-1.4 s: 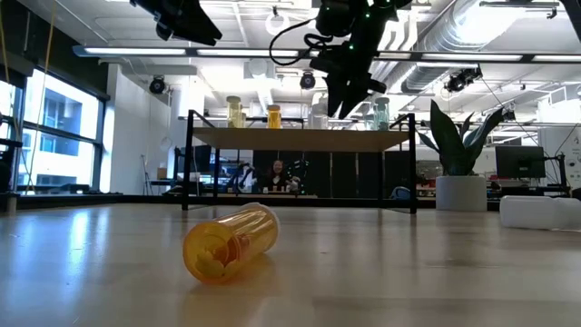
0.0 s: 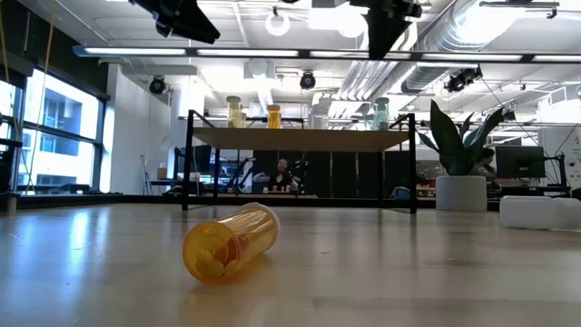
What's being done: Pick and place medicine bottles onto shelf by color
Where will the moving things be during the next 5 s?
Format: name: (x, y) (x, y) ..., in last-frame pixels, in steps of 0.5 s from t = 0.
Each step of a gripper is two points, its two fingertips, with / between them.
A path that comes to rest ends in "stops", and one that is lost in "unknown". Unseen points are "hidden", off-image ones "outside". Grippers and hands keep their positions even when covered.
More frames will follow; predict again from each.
white medicine bottle: (543, 213) (543, 213) (543, 213) (543, 213) (543, 213) (543, 213) (543, 213) (542, 213) (540, 213) (512, 181) (441, 107)
robot's left gripper: (215, 42)/(219, 37) (215, 43)/(220, 37) (213, 44)/(221, 35) (217, 41)/(225, 24) (219, 34)/(226, 15) (220, 30)/(226, 9) (220, 30)/(226, 10) (220, 30)/(226, 10) (220, 30)/(226, 10) (221, 26)/(226, 2) (230, 29)/outside
robot's right gripper: (372, 61)/(379, 61) (409, 51)/(416, 50) (469, 65)/(477, 71) (498, 90)/(502, 99) (516, 128)/(517, 139) (525, 158)/(520, 165) (553, 174)/(543, 177) (561, 203)/(551, 203) (563, 222)/(554, 221) (563, 218)/(553, 221) (451, 81)/(437, 94)

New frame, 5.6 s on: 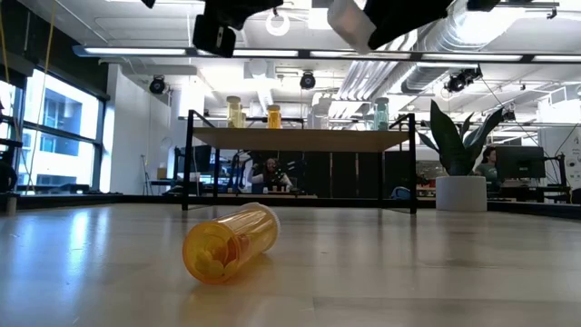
white medicine bottle: (354, 25) (329, 13) (322, 6) (318, 4) (317, 4) (312, 15) (307, 29) (302, 43) (300, 50) (301, 53) (302, 55)
robot's left gripper: outside (297, 18)/outside (307, 13)/outside (306, 12)/outside (306, 6)/outside (306, 15)/outside (308, 39)/(312, 14) (304, 60)/(306, 41) (304, 65)/(305, 51) (302, 72)/(304, 64) (302, 72)/(304, 65)
robot's right gripper: (369, 47)/(357, 42) (340, 31)/(330, 22) (329, 24)/(321, 15) (323, 21)/(315, 11) (323, 20)/(315, 10) (327, 27)/(322, 13) (346, 56)/(347, 45) (335, 46)/(344, 48) (313, 10)/(320, 30) (305, 20)/(312, 41) (302, 35)/(311, 54)

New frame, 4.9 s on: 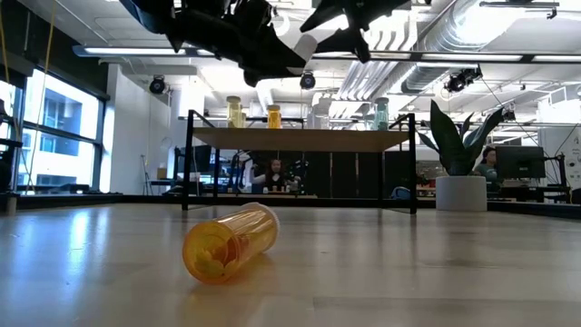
white medicine bottle: (301, 55) (302, 56) (303, 57) (303, 58) (324, 57) (341, 48) (335, 69) (329, 103) (331, 111) (328, 111) (320, 112)
robot's left gripper: (302, 72)/(304, 65) (302, 72)/(304, 64) (302, 73)/(304, 65) (301, 74)/(304, 64) (287, 68)/(292, 54) (259, 31)/(263, 15) (235, 18)/(240, 3) (232, 28)/(237, 14) stops
robot's right gripper: (301, 32)/(310, 51) (298, 44)/(308, 62) (299, 45)/(304, 56) (300, 46)/(305, 57) (322, 46)/(328, 55) (338, 31)/(346, 38) (329, 63)/(336, 69) (318, 100)/(325, 104) (325, 105)/(333, 108) (321, 103)/(329, 105) (313, 105)/(321, 109)

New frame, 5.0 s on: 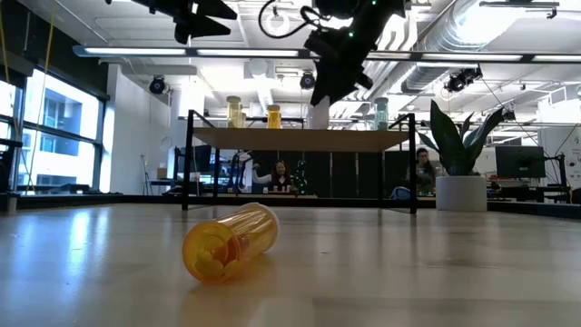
robot's left gripper: (231, 32)/(237, 18) (231, 32)/(237, 18) (231, 32)/(237, 18) (231, 32)/(237, 18) (230, 34)/(236, 21) (231, 33)/(236, 21) (226, 37)/(234, 29) (223, 38)/(232, 30) (217, 42)/(229, 35) stops
robot's right gripper: (313, 105)/(321, 109) (311, 110)/(318, 113) (310, 110)/(319, 113) (307, 106)/(319, 111) (304, 77)/(315, 83) (325, 60)/(334, 62) (370, 69)/(378, 67) (390, 84)/(395, 87) (390, 98)/(389, 104) (387, 94)/(385, 101) (381, 102)/(379, 109)

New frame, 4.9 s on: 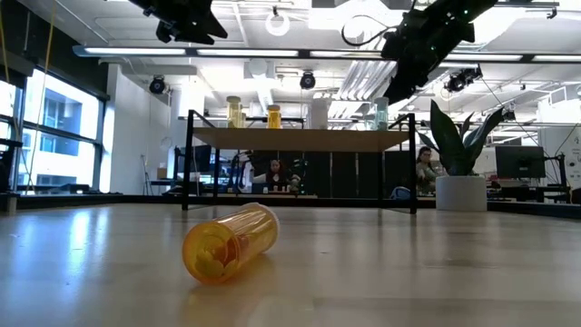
robot's right gripper: (382, 101)/(379, 108) (379, 110)/(376, 117) (377, 112)/(375, 115) (373, 111)/(372, 114) (373, 113)/(372, 116) (375, 115)/(374, 117) (374, 115)/(373, 117) (373, 114)/(372, 117) (372, 113)/(371, 116) (367, 107)/(367, 110) (368, 87)/(370, 92)

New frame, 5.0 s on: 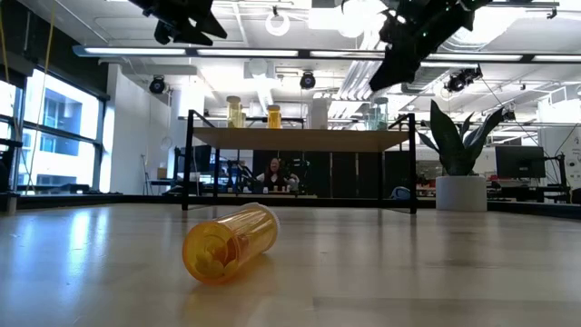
orange pill bottle with white cap: (231, 243) (231, 243) (231, 243) (231, 243) (231, 243) (231, 243) (231, 243) (231, 243) (213, 241) (190, 238) (177, 236)
robot's left gripper: (214, 44)/(226, 37) (220, 50)/(230, 39) (206, 40)/(208, 26) (176, 22)/outside (160, 7)/outside (162, 21)/outside (163, 26)/(159, 4) (161, 31)/(158, 8) (150, 43)/(145, 23) stops
robot's right gripper: (368, 87)/(370, 92) (356, 43)/(357, 55) outside outside outside outside outside (225, 12)/(271, 50) (200, 109)/(266, 145) (199, 201)/(261, 229) (147, 184)/(206, 217)

